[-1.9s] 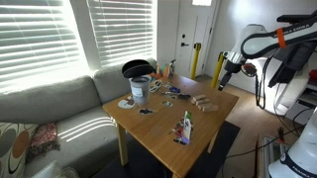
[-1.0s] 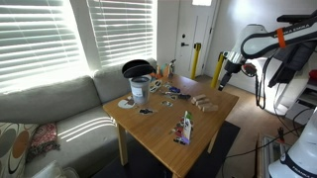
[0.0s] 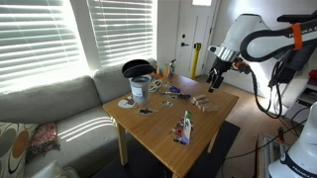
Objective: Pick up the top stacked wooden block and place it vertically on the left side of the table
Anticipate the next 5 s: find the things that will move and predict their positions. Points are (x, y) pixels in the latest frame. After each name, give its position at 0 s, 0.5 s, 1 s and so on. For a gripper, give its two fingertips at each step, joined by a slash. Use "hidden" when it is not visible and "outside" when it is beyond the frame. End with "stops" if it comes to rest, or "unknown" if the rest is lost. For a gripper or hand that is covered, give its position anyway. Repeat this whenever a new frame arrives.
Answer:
gripper: (208, 83)/(210, 91) (205, 83)/(211, 94) (203, 84)/(212, 95) (196, 84)/(208, 94) (192, 84)/(204, 93) (195, 85)/(207, 94) (198, 87)/(208, 96) (196, 89)/(206, 99) (194, 89)/(204, 98) (196, 94)/(201, 97) (194, 95)/(199, 99)

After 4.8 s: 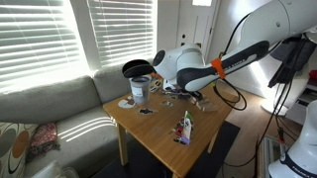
wooden block: (199, 97) (199, 97) (198, 94) (208, 83) (219, 78) (210, 79) (179, 76) (171, 82) (172, 86) (170, 91) (167, 96)
gripper: (195, 95)/(200, 99) (195, 96)/(198, 98) (192, 95)/(195, 97) (201, 77)/(205, 80) (217, 72)/(220, 74) (211, 72)/(213, 75) (174, 70)/(174, 73) (170, 77)/(171, 79) (176, 79)/(177, 81) (171, 91)/(172, 93) (169, 92)/(170, 95)

